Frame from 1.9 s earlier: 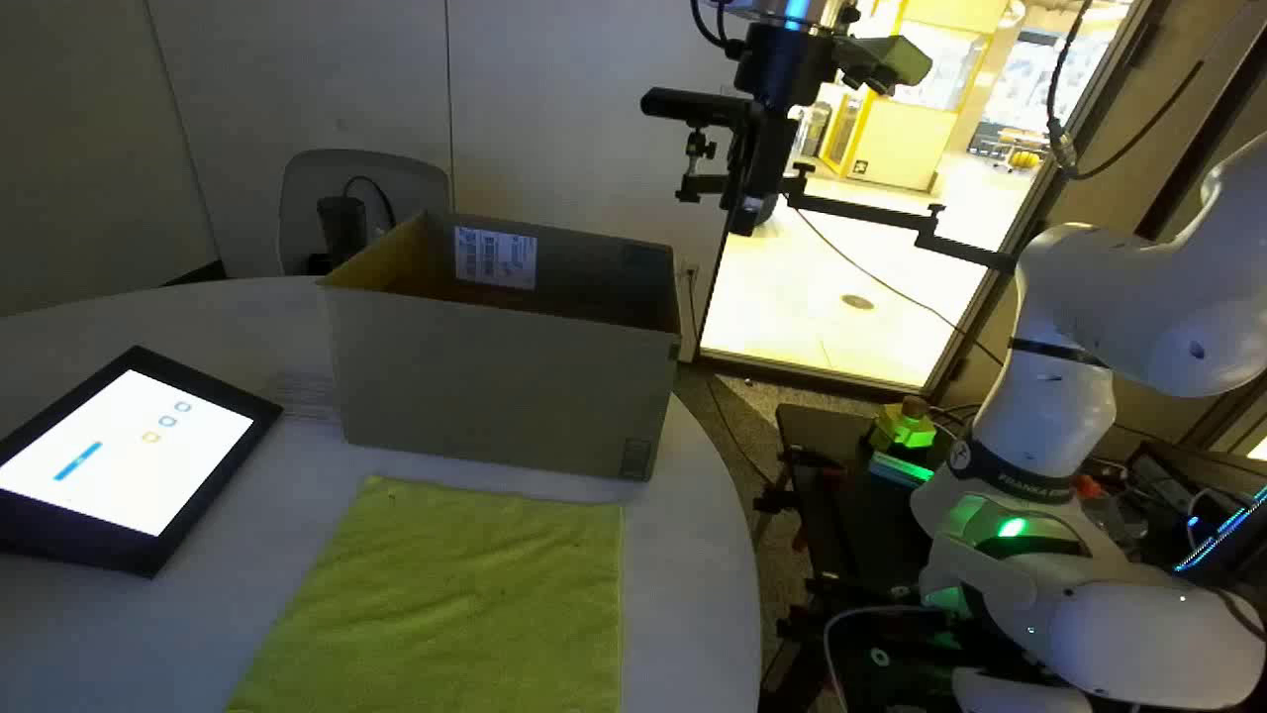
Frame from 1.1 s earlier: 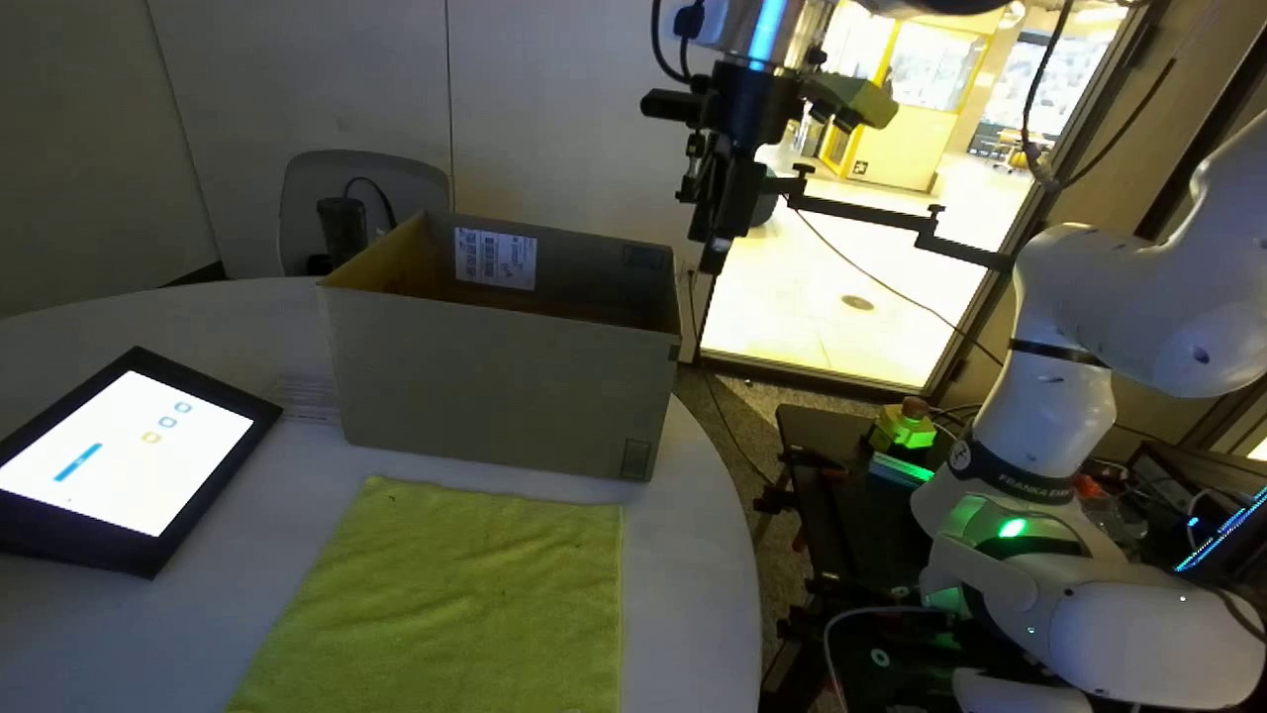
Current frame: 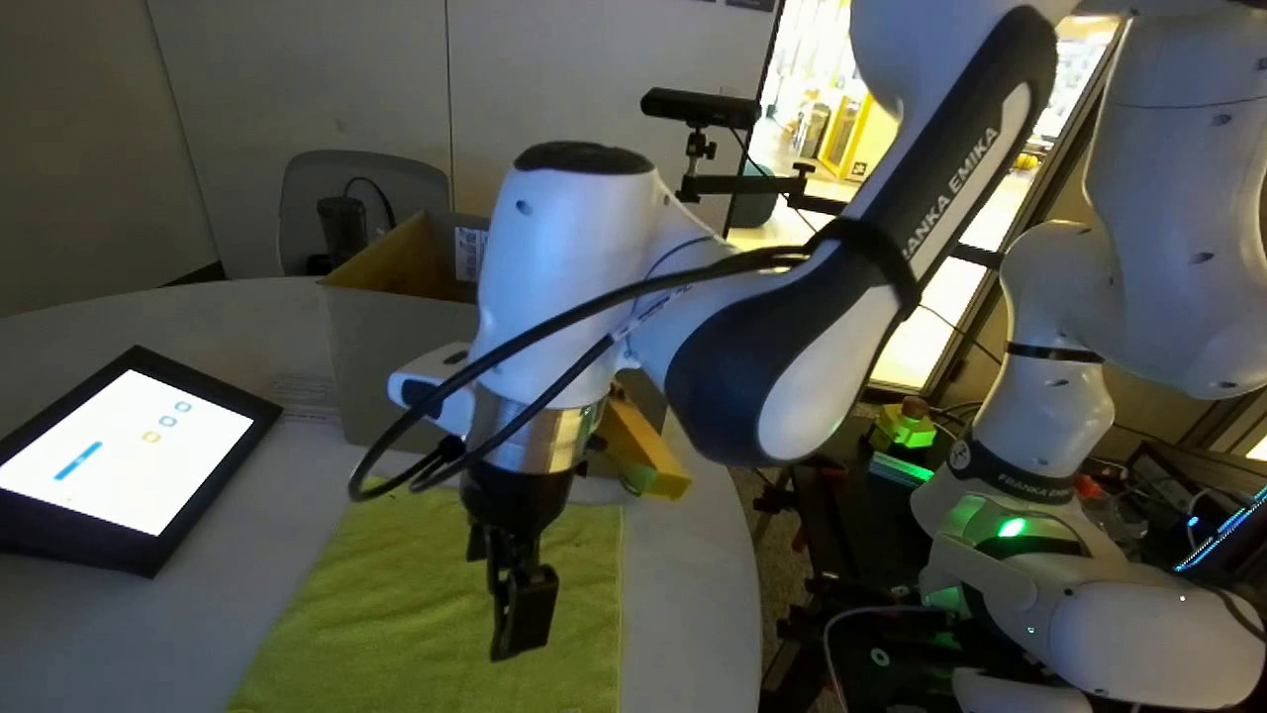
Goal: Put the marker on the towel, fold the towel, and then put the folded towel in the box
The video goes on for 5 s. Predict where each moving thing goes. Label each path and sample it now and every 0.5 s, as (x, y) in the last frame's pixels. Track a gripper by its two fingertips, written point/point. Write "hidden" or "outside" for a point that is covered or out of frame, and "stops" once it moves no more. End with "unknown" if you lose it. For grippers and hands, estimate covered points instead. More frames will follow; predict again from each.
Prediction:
gripper: (477, 559)/(502, 648) (375, 676)/outside outside outside outside outside outside outside outside outside outside

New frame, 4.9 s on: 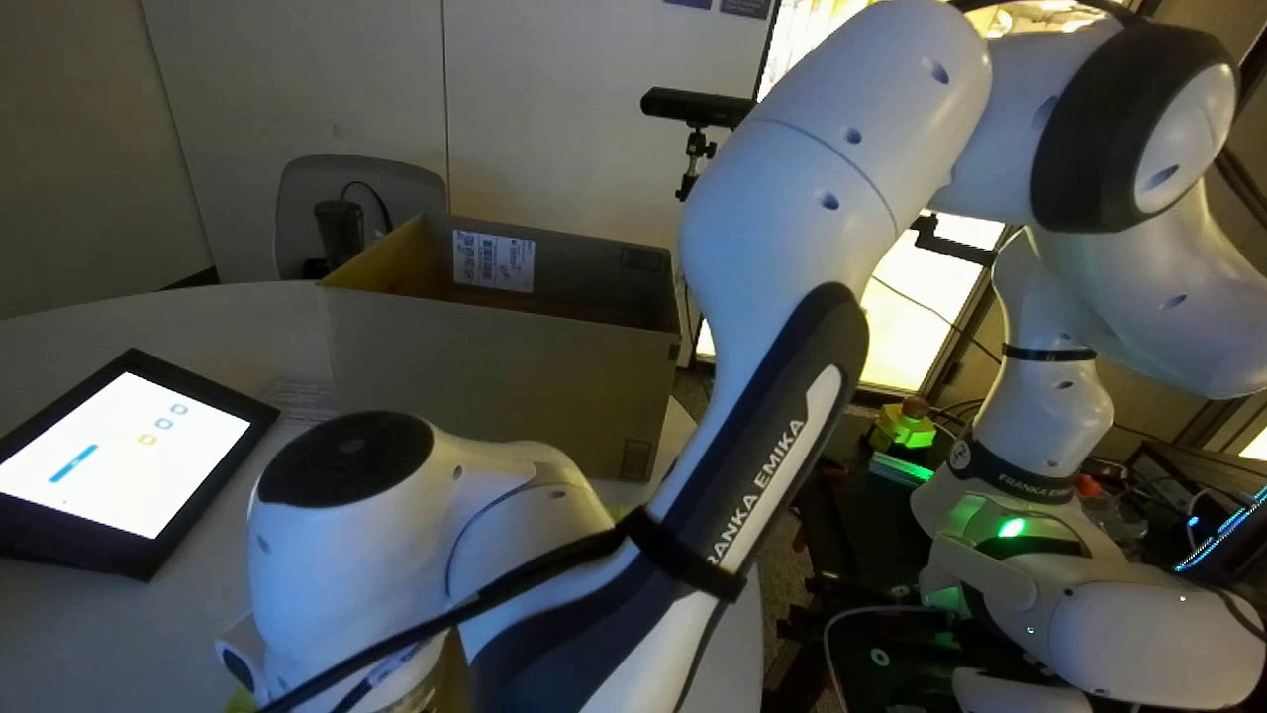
black and white marker: hidden hidden (459, 614) (478, 590) (487, 578) (483, 586) stops
gripper: outside (425, 704)/outside (472, 610)/(470, 627) (492, 572)/(490, 587) (498, 574)/(495, 589) (498, 563)/(491, 598) (490, 532)/(474, 604) (504, 509)/(484, 576) (557, 519)/(534, 579) (578, 518)/(554, 569) (592, 512)/(566, 557)

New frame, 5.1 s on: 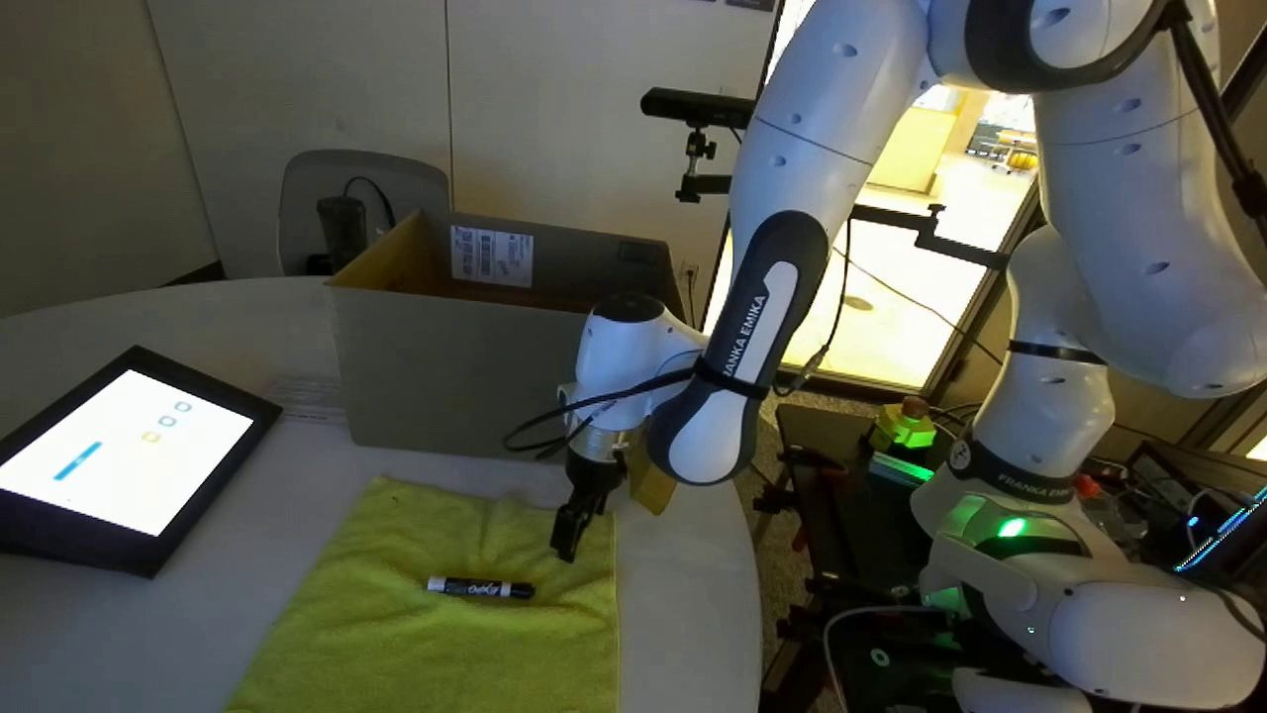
yellow-green towel: (459, 620) (459, 620) (459, 620) (455, 623) (444, 631) (436, 638) (428, 646) (422, 655) (421, 672) (420, 689) (420, 701)
gripper: (594, 513)/(567, 557) (598, 519)/(572, 563) (593, 537)/(577, 567) (585, 574)/(583, 577) (581, 597)/(580, 602) (565, 594)/(564, 596) (558, 612)/(558, 614) (568, 702)/(569, 705) outside outside outside

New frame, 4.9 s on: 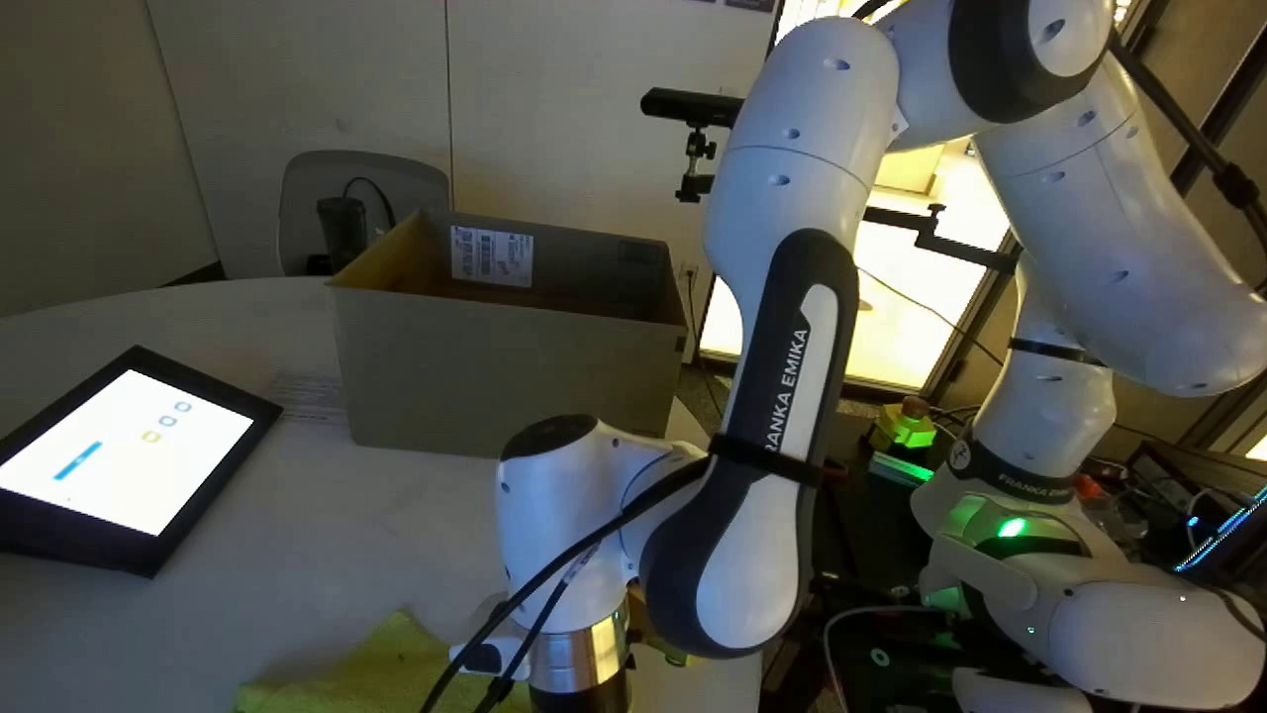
yellow-green towel: (420, 701) (422, 702) (424, 703) (424, 703) (424, 703) (424, 703) (425, 707) (424, 707) (414, 656) (408, 578) (430, 448)
gripper: outside outside outside (460, 681)/outside (454, 690)/outside (457, 690)/outside (453, 704)/outside outside (411, 672)/(410, 683) (399, 551)/(398, 561) (385, 380)/(384, 389)

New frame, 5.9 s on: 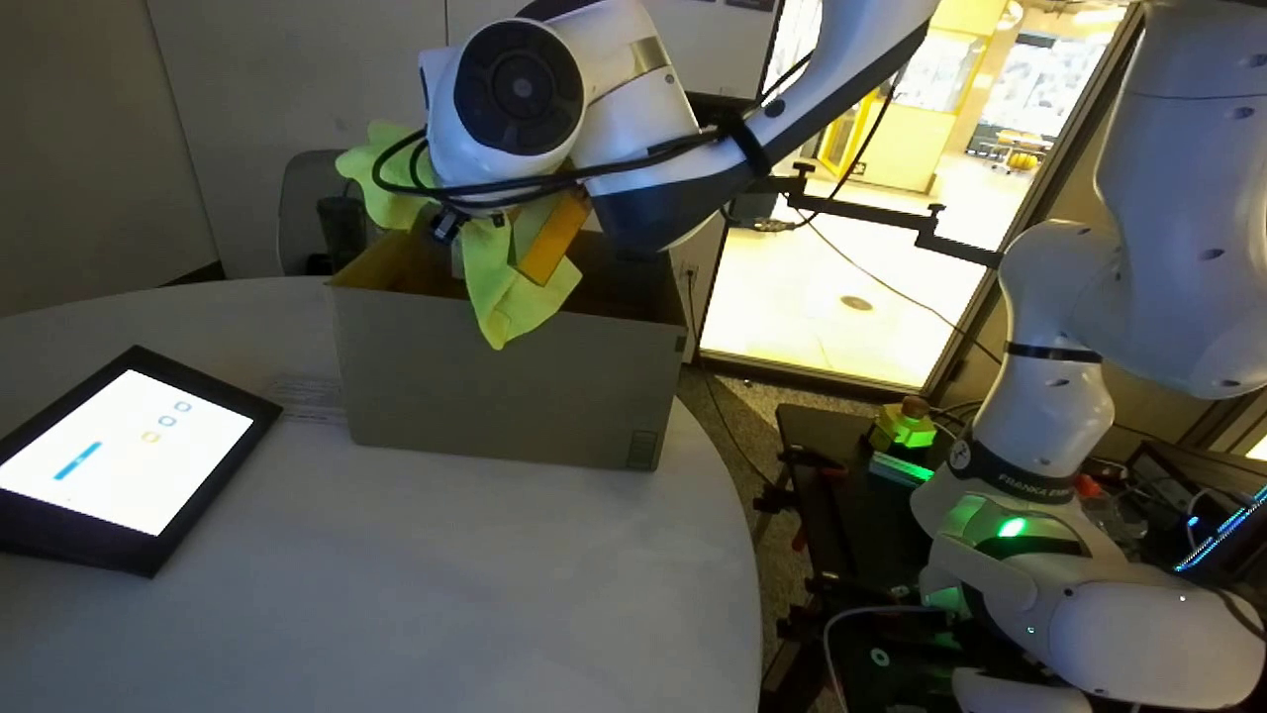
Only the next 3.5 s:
yellow-green towel: (467, 222) (524, 252) (555, 284) hidden hidden hidden hidden hidden
gripper: (463, 197)/(459, 204) (533, 218)/(529, 223) (560, 282)/(556, 287) (556, 306)/(548, 317) (563, 293)/(537, 329) (553, 251)/(521, 295) (537, 186)/(498, 236) (564, 157)/(537, 195)

